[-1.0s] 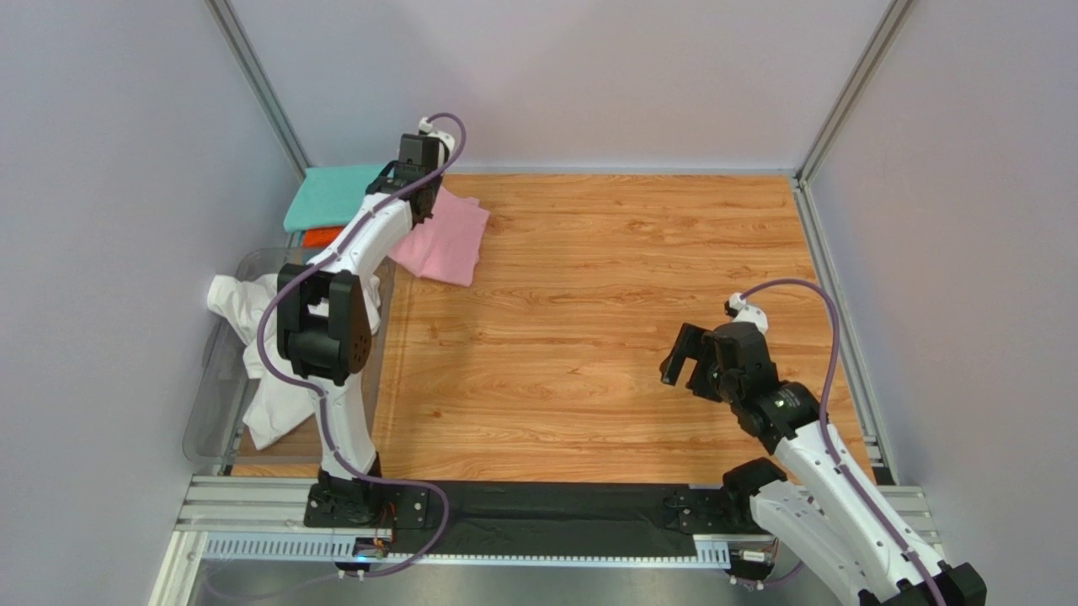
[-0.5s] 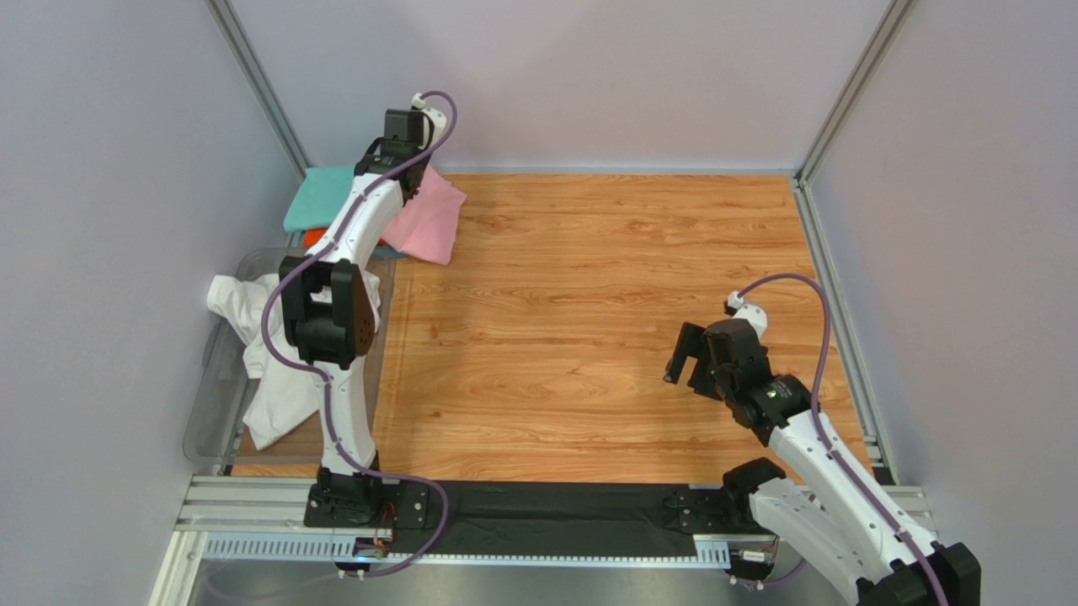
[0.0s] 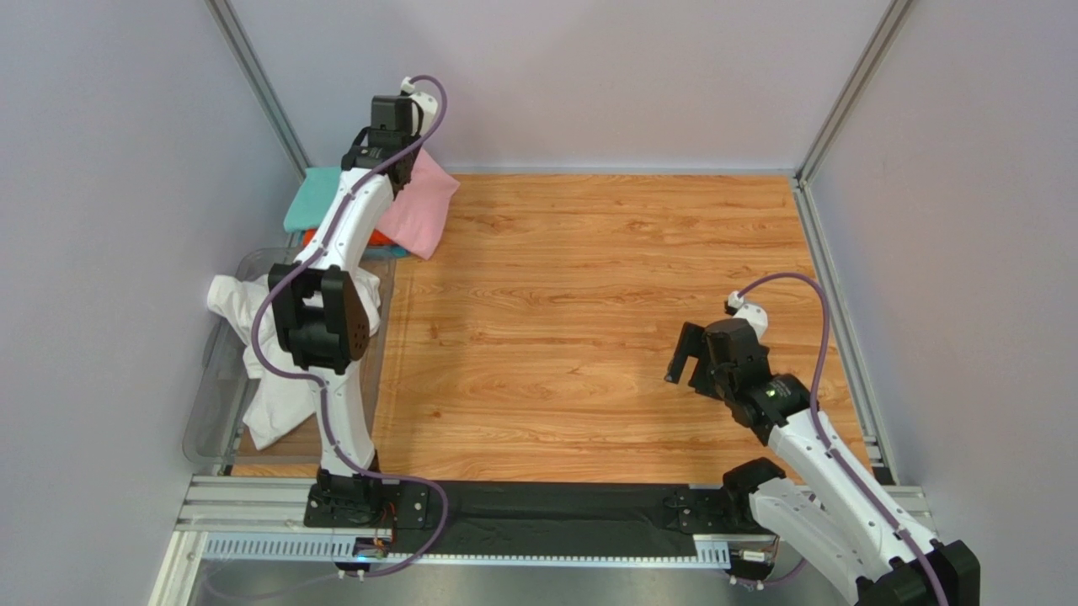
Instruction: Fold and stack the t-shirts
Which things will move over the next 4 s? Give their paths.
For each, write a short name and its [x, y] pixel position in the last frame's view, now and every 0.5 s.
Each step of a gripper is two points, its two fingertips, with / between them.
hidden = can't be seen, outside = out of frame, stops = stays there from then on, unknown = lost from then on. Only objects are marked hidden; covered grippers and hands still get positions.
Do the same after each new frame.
folded pink t-shirt: [409, 200] [395, 176] [373, 185] [355, 195] stops
robot's left gripper: [387, 163]/[387, 163] [363, 135]/[363, 135] [337, 159]/[337, 159] [318, 179]/[318, 179] [294, 178]/[337, 179] [306, 174]/[351, 168] [386, 205]/[429, 196] [441, 328]/[485, 329] [426, 380]/[466, 379]

